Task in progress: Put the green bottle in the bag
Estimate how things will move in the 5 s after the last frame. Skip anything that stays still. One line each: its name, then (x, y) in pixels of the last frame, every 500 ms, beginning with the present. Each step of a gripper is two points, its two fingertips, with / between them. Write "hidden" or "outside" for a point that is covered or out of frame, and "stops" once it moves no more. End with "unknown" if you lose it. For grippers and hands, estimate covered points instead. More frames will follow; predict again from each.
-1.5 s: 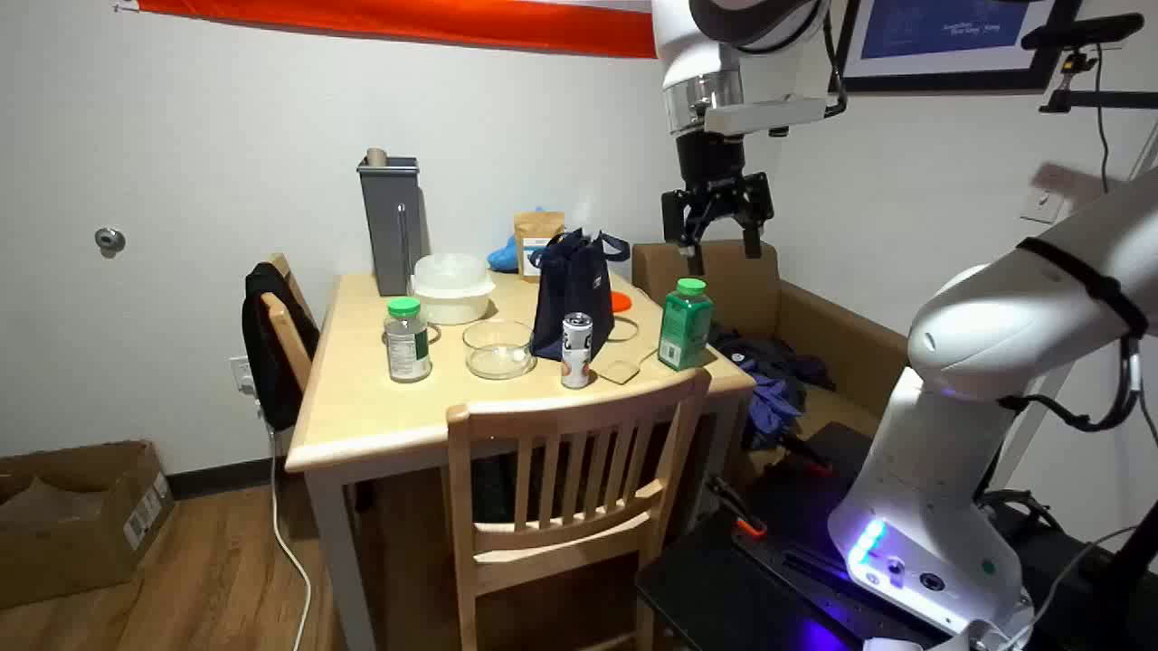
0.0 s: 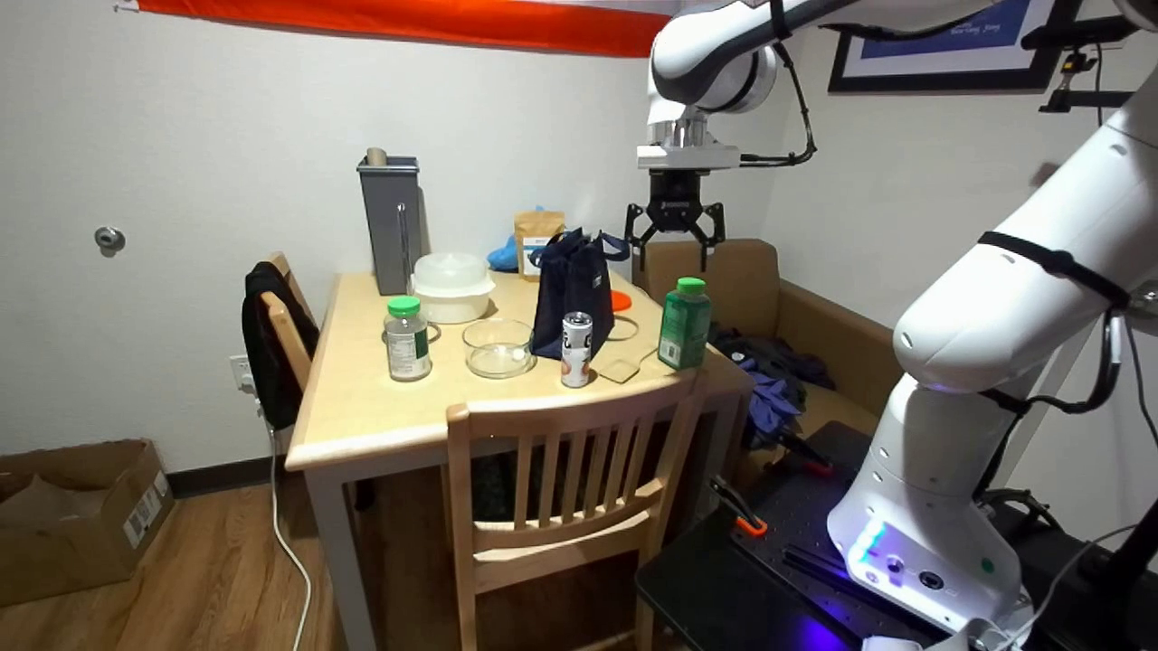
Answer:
green bottle: (684, 325) (684, 325) (684, 325) (684, 326) (684, 326) (684, 327) (682, 319) (679, 303) (648, 259) (612, 213) (605, 208)
gripper: (699, 273)/(644, 272) (704, 263)/(652, 257) (692, 271)/(647, 261) (694, 283)/(659, 274) (704, 285)/(676, 276) (703, 297)/(676, 289) (695, 294)/(677, 289) (693, 277)/(673, 271) (666, 232)/(642, 224) (632, 185)/(604, 175) (626, 180)/(597, 171)

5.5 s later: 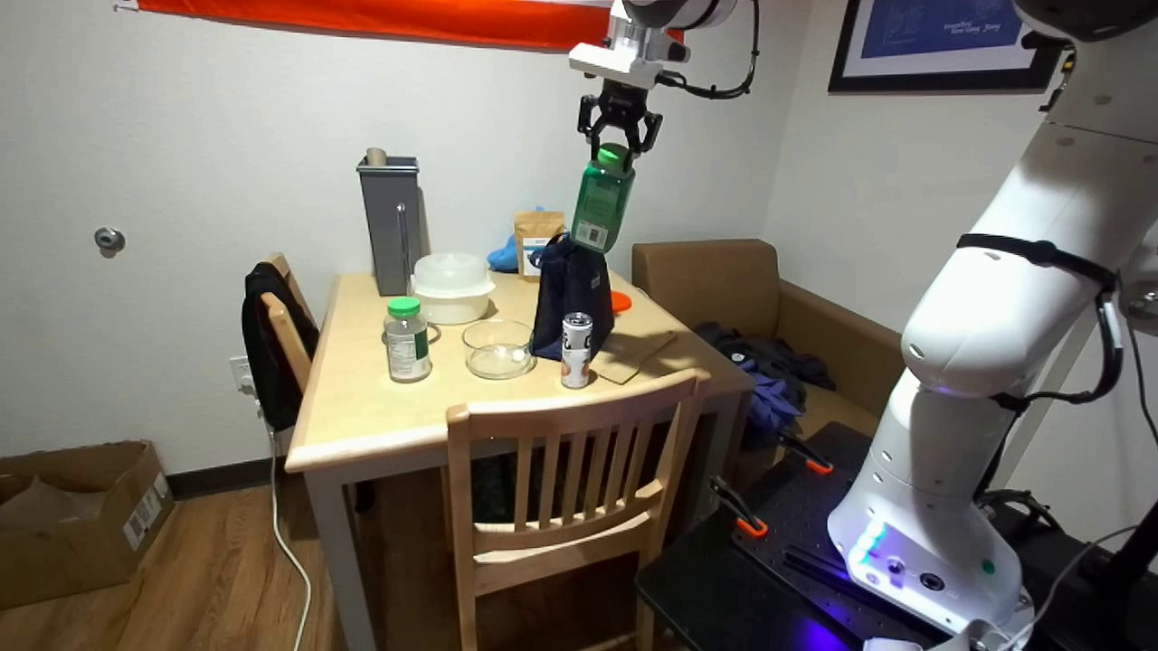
green bottle: (601, 201) (596, 163) (565, 167) (562, 173) (568, 176) (575, 186) (583, 198) (591, 211) (598, 226) (592, 245) (575, 251)
gripper: (624, 171)/(595, 161) (623, 134)/(592, 120) (590, 139)/(561, 124) (585, 151)/(558, 137) (592, 152)/(566, 138) (598, 161)/(572, 147) (604, 177)/(579, 163) (616, 186)/(591, 173) (620, 205)/(596, 194) (613, 223)/(588, 213) (590, 230)/(565, 221)

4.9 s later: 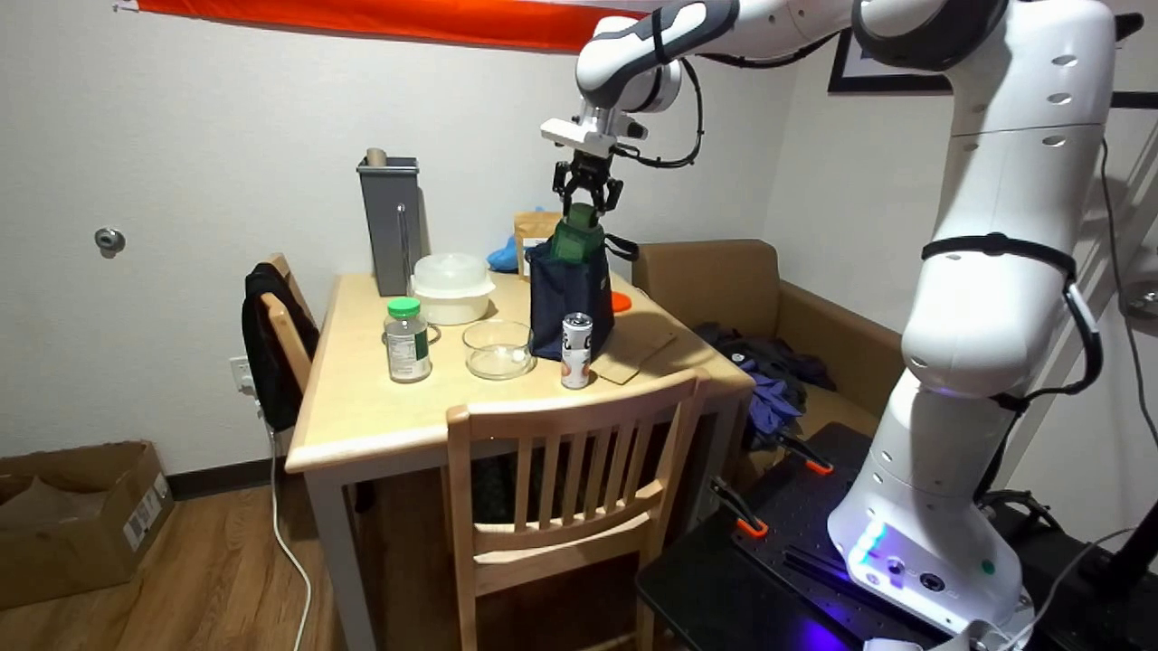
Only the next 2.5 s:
gripper: (592, 227)/(567, 217) (591, 254)/(566, 248) (594, 267)/(570, 263) (595, 283)/(572, 280) (602, 263)/(568, 257) (603, 213)/(568, 204)

